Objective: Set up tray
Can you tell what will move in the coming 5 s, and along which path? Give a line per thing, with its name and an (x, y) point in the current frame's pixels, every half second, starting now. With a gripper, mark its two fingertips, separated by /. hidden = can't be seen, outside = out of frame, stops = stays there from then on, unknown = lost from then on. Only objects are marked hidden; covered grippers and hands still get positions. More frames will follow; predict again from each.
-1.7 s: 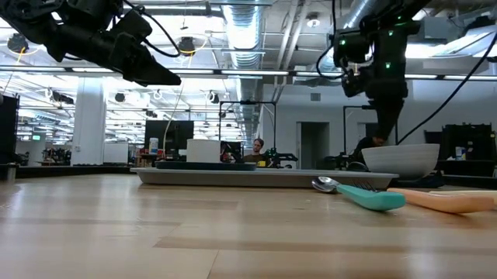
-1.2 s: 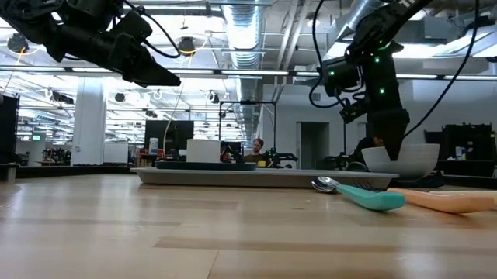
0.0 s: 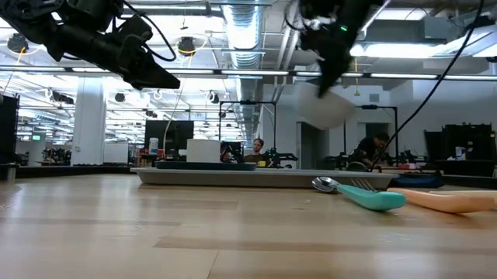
white bowl: (325, 108) (266, 120) (219, 131) (218, 138) (216, 144) (211, 145) (205, 150) stops
robot's left gripper: (179, 86)/(179, 84) (174, 81)/(174, 80) (163, 76)/(164, 75) (162, 78)/(163, 77) (163, 77)/(164, 76) (163, 77)/(164, 76) (163, 78)/(163, 76) (163, 78)/(163, 76) (162, 79)/(162, 78) stops
robot's right gripper: (319, 99)/(319, 99) (241, 98)/(241, 98) (226, 117)/(226, 117) (221, 132)/(221, 132) (224, 137)/(224, 137) (220, 136)/(219, 136) (218, 135)/(217, 135) (245, 132)/(240, 131) (290, 86)/(286, 89) (359, 121)/(358, 123) (403, 164)/(398, 164)

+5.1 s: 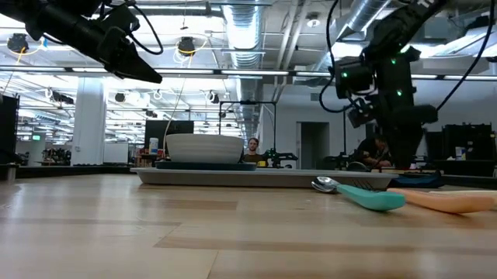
dark blue cloth napkin: (413, 181) (413, 181) (410, 179) (402, 164) (372, 118) (333, 86) (314, 108) (307, 144) (299, 149) stops
robot's right gripper: (405, 170)/(400, 169) (411, 190)/(404, 187) (405, 185)/(405, 184) (413, 158)/(413, 157) (384, 84)/(384, 84) (344, 27)/(344, 27) (314, 66)/(314, 66) (309, 125)/(309, 125) (298, 124)/(298, 124) (302, 123)/(302, 123) (305, 127)/(305, 127)

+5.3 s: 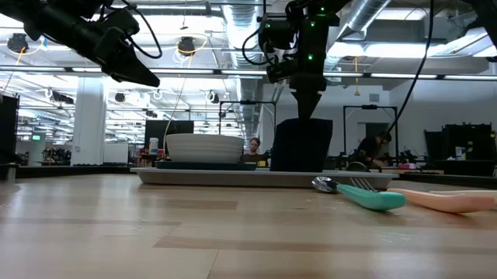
dark blue cloth napkin: (301, 147) (299, 167) stops
robot's left gripper: (158, 85)/(158, 83) (159, 84)/(158, 82) (159, 84)/(158, 82) (159, 88)/(158, 86) (160, 84)/(158, 81) (157, 54)/(150, 48) (138, 7)/outside (127, 4)/outside (123, 14)/(108, 5) (122, 16)/(106, 7) (121, 18)/(105, 9)
robot's right gripper: (302, 127)/(302, 127) (308, 128)/(307, 128) (320, 128)/(318, 128) (361, 127)/(359, 127) (377, 136)/(380, 137) (357, 98)/(369, 105) (316, 54)/(328, 72) (304, 89)/(319, 106) (355, 142)/(372, 147) (370, 155)/(387, 157) (381, 189)/(400, 188)

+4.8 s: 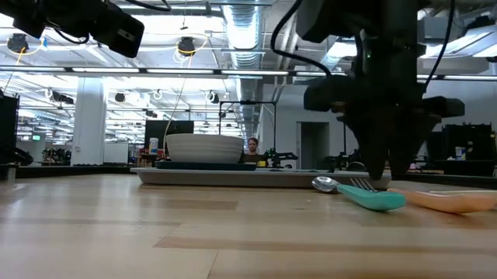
orange-handled fork: (429, 198) (429, 198) (429, 198) (429, 198) (428, 198) (427, 198) (428, 198) (429, 197) (382, 164) (344, 153) (320, 162)
robot's left gripper: (121, 18)/(105, 9) (121, 18)/(105, 9) (121, 18)/(105, 9) (121, 19)/(105, 9) (121, 19)/(105, 10) (121, 19)/(105, 10) (120, 22)/(104, 13) (119, 23)/(103, 14) (118, 26)/(102, 18) stops
robot's right gripper: (378, 178)/(396, 178) (379, 201)/(399, 199) (376, 202)/(394, 200) (374, 202)/(392, 200) (373, 202)/(390, 199) (373, 201)/(387, 199) (379, 200)/(381, 200) (380, 198)/(381, 197) (359, 162)/(360, 162) (300, 147)/(301, 147) (292, 161)/(293, 161)

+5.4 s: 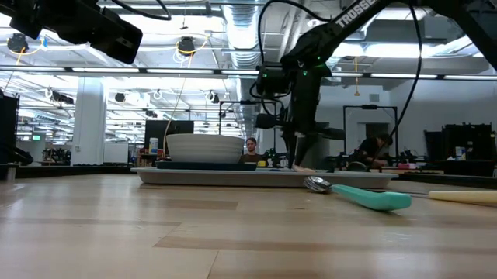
robot's left gripper: (119, 30)/(103, 21) (117, 31)/(102, 23) (117, 31)/(102, 23) (117, 31)/(101, 23) (117, 31)/(101, 22) (119, 14)/(101, 2) (131, 67)/(115, 58) (130, 68)/(115, 59) (130, 68)/(114, 58) (130, 68)/(114, 59) (111, 104)/(95, 96)
robot's right gripper: (292, 169)/(293, 169) (295, 169)/(296, 169) (295, 169)/(297, 169) (293, 169)/(299, 169) (300, 151)/(306, 152) (343, 127)/(348, 127) (315, 130)/(324, 132) (323, 168)/(332, 168) (332, 172)/(341, 173) (313, 170)/(321, 172) (312, 170)/(321, 172)

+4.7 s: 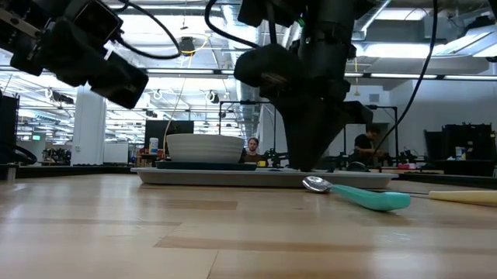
teal-handled spoon: (360, 195) (360, 195) (360, 195) (360, 195) (360, 195) (368, 195) (376, 195) (378, 195) (361, 194) (339, 167) (317, 134)
robot's left gripper: (126, 77)/(111, 69) (110, 106)/(94, 98) (110, 106)/(94, 99) (110, 106)/(93, 99) (109, 106)/(93, 99) (110, 106)/(93, 99) (110, 106)/(93, 99) (109, 107)/(93, 100) (109, 108)/(93, 101) (109, 109)/(92, 102) (110, 105)/(93, 97)
robot's right gripper: (298, 167)/(305, 169) (315, 169)/(334, 173) (304, 168)/(334, 173) (312, 174)/(337, 176) (318, 192)/(344, 194) (329, 194)/(343, 194) (333, 194)/(336, 194) (334, 194)/(335, 194) (326, 181)/(326, 181) (330, 181)/(330, 181) (310, 135)/(310, 135)

